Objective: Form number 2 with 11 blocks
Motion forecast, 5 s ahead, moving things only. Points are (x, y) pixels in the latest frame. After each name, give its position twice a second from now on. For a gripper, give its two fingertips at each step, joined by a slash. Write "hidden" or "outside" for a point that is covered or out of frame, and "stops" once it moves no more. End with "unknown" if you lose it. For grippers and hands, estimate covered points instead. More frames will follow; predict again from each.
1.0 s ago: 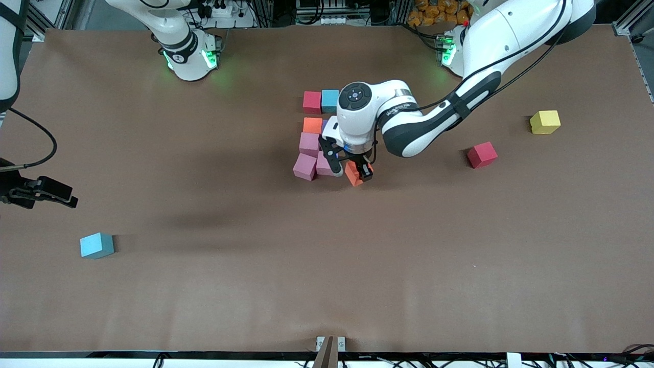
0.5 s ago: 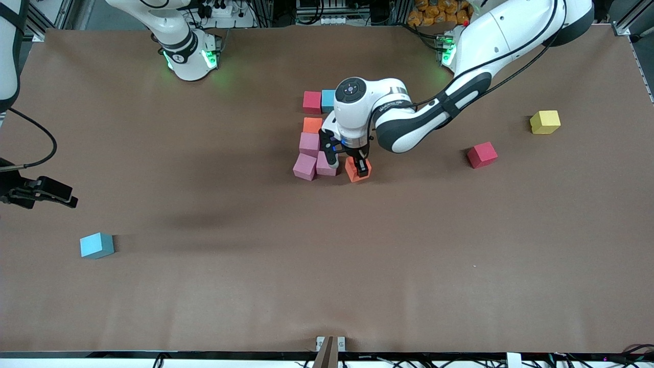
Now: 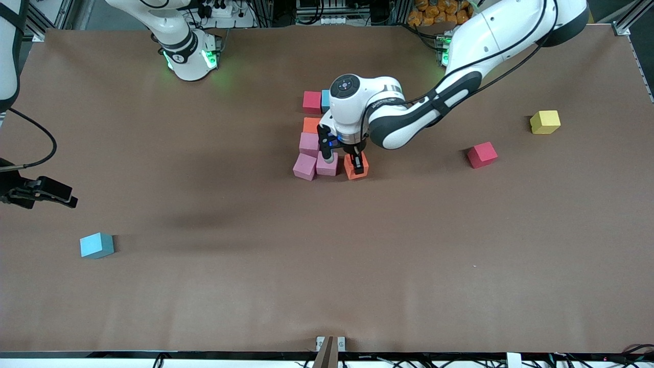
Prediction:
robot's left gripper: (354, 158)/(358, 171) (352, 158)/(354, 171) (349, 155)/(350, 169) (349, 155)/(350, 168) (348, 155)/(349, 169) (346, 155)/(346, 171) (345, 152)/(345, 174) (340, 146)/(341, 168) (339, 141)/(341, 164) (346, 147)/(352, 171) (372, 160)/(387, 186)

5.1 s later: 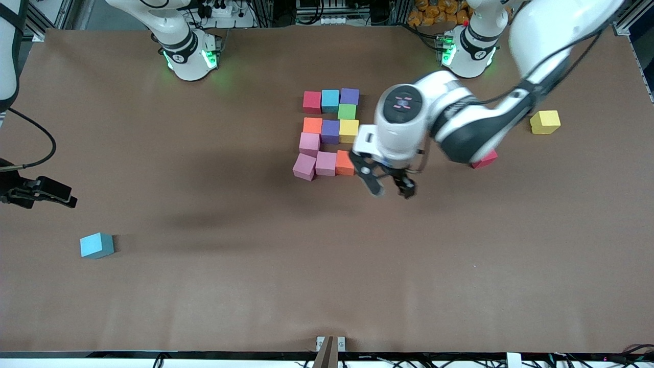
robot's left gripper: (384, 166)/(402, 192) (438, 189)/(466, 212) (461, 196)/(496, 213) (474, 202)/(511, 217) (489, 206)/(530, 218) (493, 198)/(536, 206) (502, 191)/(545, 194) (516, 180)/(558, 183) (524, 156)/(567, 158) (530, 139)/(573, 141) (533, 129)/(576, 132)
robot's right gripper: (34, 205)/(74, 204) (34, 204)/(74, 204) (34, 204)/(74, 204) (34, 204)/(74, 204) (39, 180)/(78, 180) (30, 149)/(71, 149) (32, 136)/(73, 137) (41, 138)/(81, 141) stops

